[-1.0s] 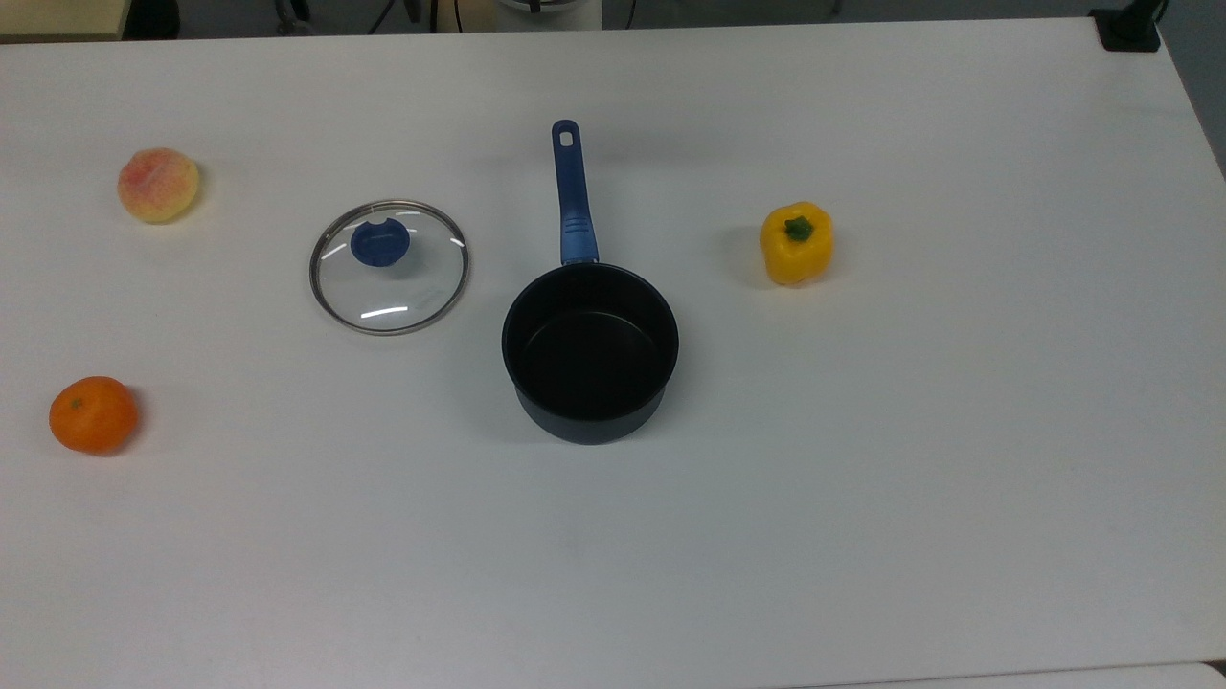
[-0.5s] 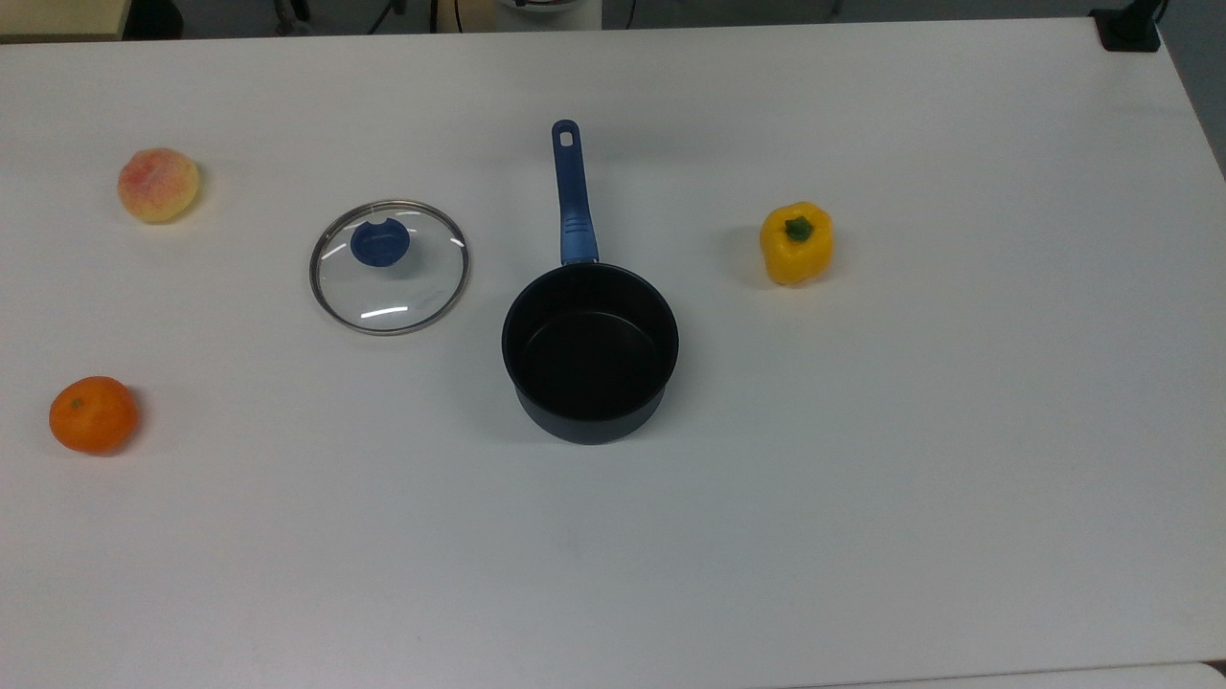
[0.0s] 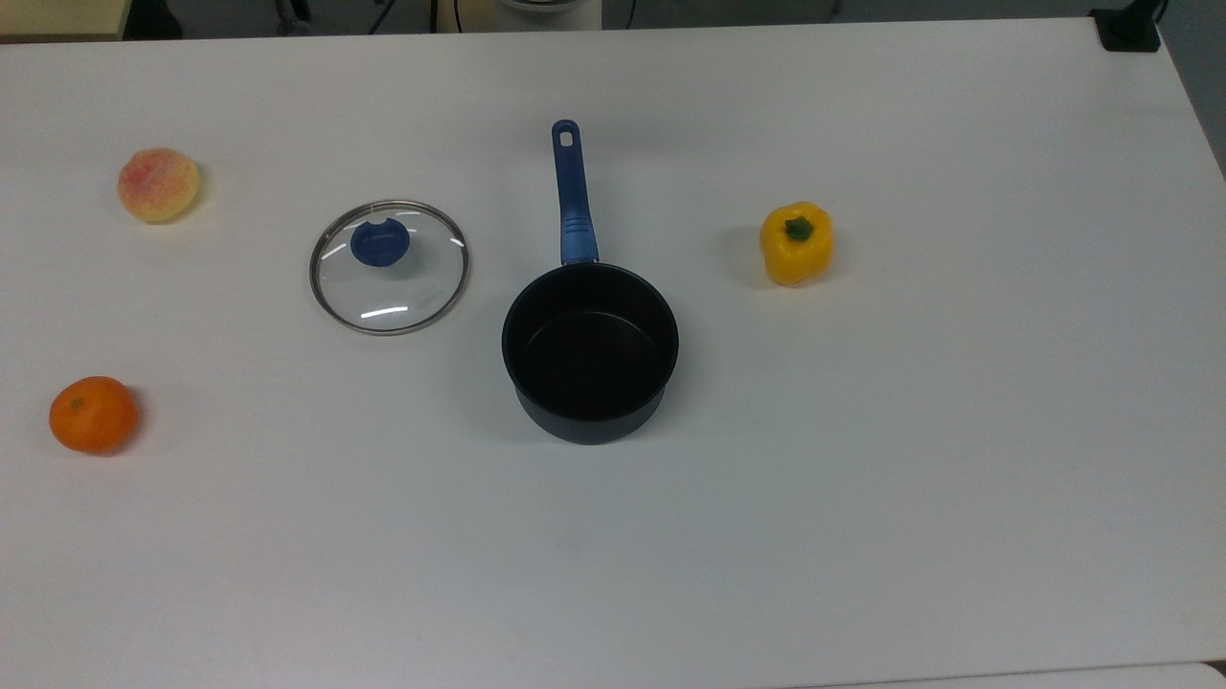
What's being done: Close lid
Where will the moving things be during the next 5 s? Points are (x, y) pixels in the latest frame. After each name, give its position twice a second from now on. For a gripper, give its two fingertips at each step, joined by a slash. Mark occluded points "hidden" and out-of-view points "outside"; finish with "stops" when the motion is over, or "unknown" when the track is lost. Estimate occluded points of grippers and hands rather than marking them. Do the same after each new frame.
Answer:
glass lid with blue knob: (389, 266) (389, 266) (389, 266) (389, 266) (389, 266) (389, 266) (389, 266) (389, 266) (387, 262) (366, 221) (413, 205)
black two-finger gripper: outside outside (337, 38)/(448, 21) (321, 128)/(425, 122) (318, 200)/(414, 204) (322, 233)/(415, 241) (329, 248)/(417, 255) (347, 254)/(412, 258) (345, 251)/(410, 255) (321, 201)/(393, 206) (362, 178)/(439, 184)

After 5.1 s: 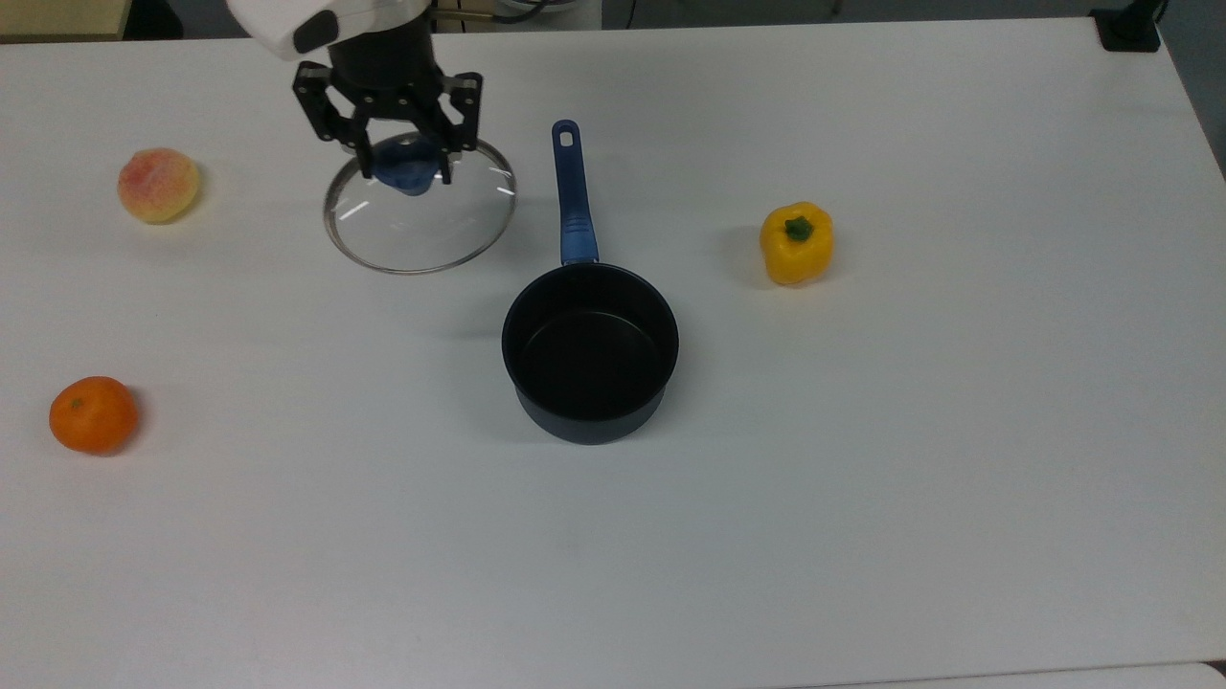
glass lid with blue knob: (420, 203) (504, 240) (559, 303) (581, 329) (589, 335) stops
black two-finger gripper: (368, 176)/(446, 182) (454, 211)/(532, 217) (513, 274)/(587, 278) (537, 301)/(607, 307) (549, 310)/(618, 315) (545, 315)/(625, 322) (514, 290)/(611, 299) (461, 234)/(573, 244) (412, 44)/(527, 68) outside outside

